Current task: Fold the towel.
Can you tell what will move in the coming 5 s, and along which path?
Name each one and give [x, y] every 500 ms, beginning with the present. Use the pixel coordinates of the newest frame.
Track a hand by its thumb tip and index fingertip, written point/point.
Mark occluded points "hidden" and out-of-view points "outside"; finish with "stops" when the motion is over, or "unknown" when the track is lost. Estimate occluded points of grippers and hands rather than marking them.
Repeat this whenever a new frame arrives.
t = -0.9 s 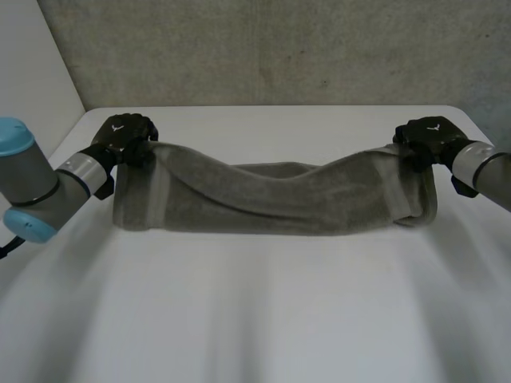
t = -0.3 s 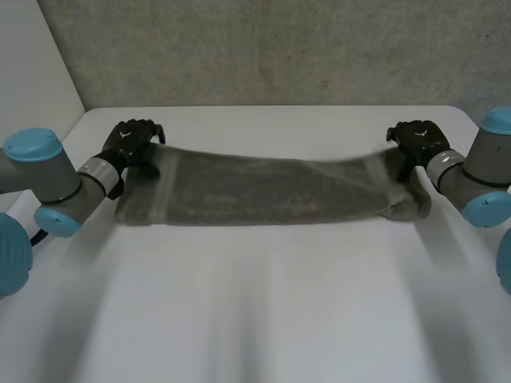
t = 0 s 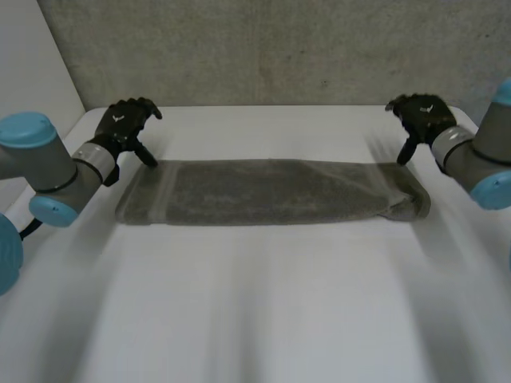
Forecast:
gray towel: [271, 192] [271, 192] [271, 192] [279, 195] [287, 198] [295, 201] [295, 201] [295, 201] [293, 204] [290, 206] [288, 209]
left hand: [155, 165]/[161, 118] [152, 200]/[161, 151] [161, 211]/[169, 160] [165, 213]/[174, 161] [169, 214]/[179, 162] [173, 216]/[184, 164] [193, 222]/[207, 169] [213, 228]/[230, 174] [226, 221]/[241, 167] [240, 213]/[253, 159] [253, 206]/[264, 152]
right hand: [400, 163]/[386, 109] [428, 217]/[412, 173] [414, 220]/[409, 195] [357, 206]/[348, 180] [300, 191]/[287, 165] [244, 177]/[226, 150] [306, 208]/[292, 178] [368, 239]/[359, 205] [354, 229]/[342, 185] [340, 218]/[325, 165] [327, 207]/[308, 145]

